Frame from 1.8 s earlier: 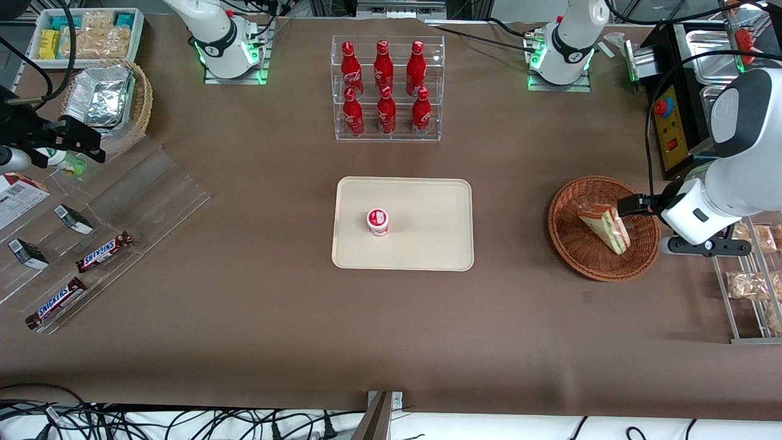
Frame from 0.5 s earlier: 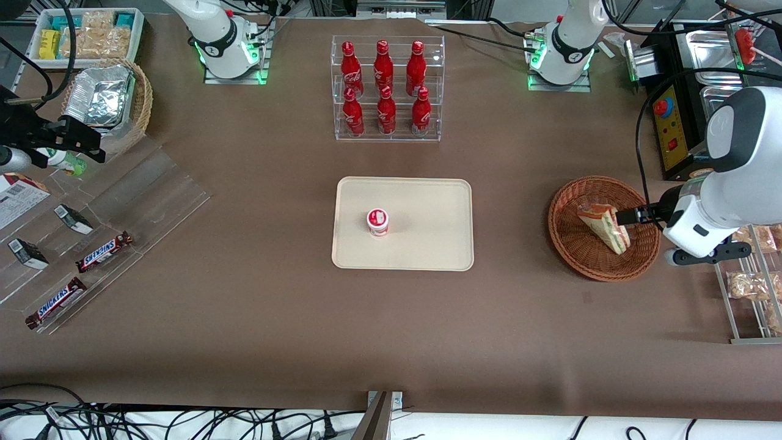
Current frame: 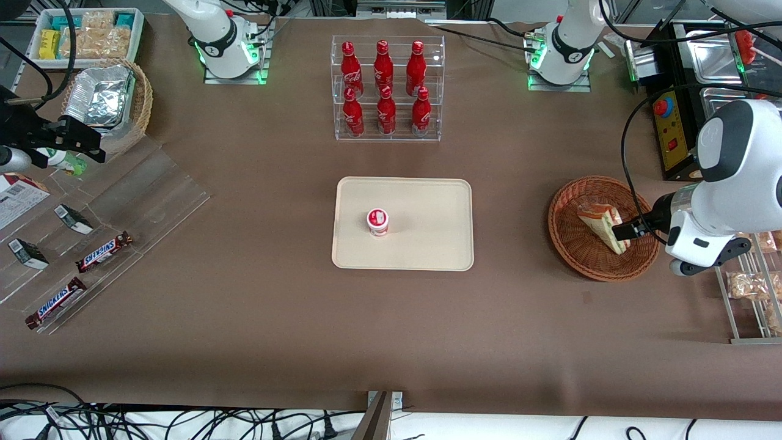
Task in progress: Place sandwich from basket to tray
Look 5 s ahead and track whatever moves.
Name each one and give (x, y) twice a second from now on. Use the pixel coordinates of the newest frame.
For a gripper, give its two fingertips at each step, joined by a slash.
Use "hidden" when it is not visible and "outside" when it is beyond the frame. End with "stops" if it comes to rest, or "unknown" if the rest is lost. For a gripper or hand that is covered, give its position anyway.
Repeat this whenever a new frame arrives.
wrapped triangular sandwich: (605, 226) (605, 226) (605, 226) (605, 226) (605, 226) (605, 226) (605, 226) (606, 228) (608, 231) (554, 225) (499, 219)
gripper: (616, 230)/(654, 214) (610, 235)/(645, 217) (598, 232)/(630, 213) (599, 229)/(628, 209) (596, 231)/(623, 209) (595, 227)/(622, 207) (599, 224)/(613, 211) (600, 225)/(612, 215) (602, 224)/(614, 216) (576, 208)/(589, 204) (503, 193)/(517, 191)

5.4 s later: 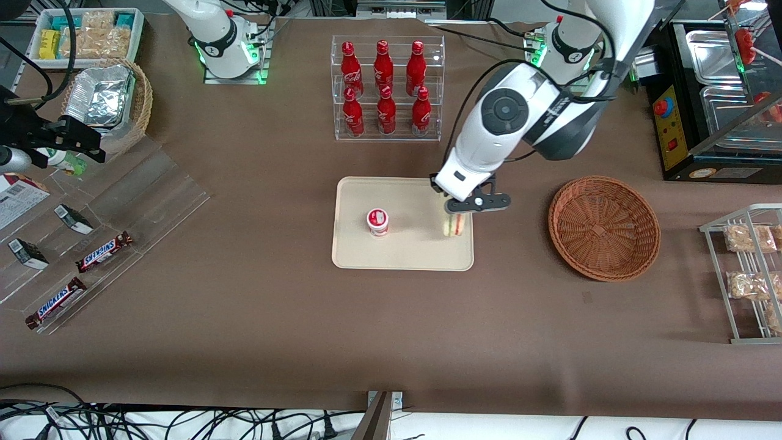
wrapped triangular sandwich: (455, 214) (448, 215) (441, 216) (435, 216) stops
gripper: (446, 193)/(460, 192) (431, 203)/(444, 201) (428, 200)/(440, 199) (429, 204)/(441, 203) (429, 204)/(441, 203) (420, 204)/(448, 201) (416, 207)/(450, 200) (426, 221)/(462, 209) (472, 232)/(512, 219) (537, 235)/(581, 228) (594, 237)/(640, 240)

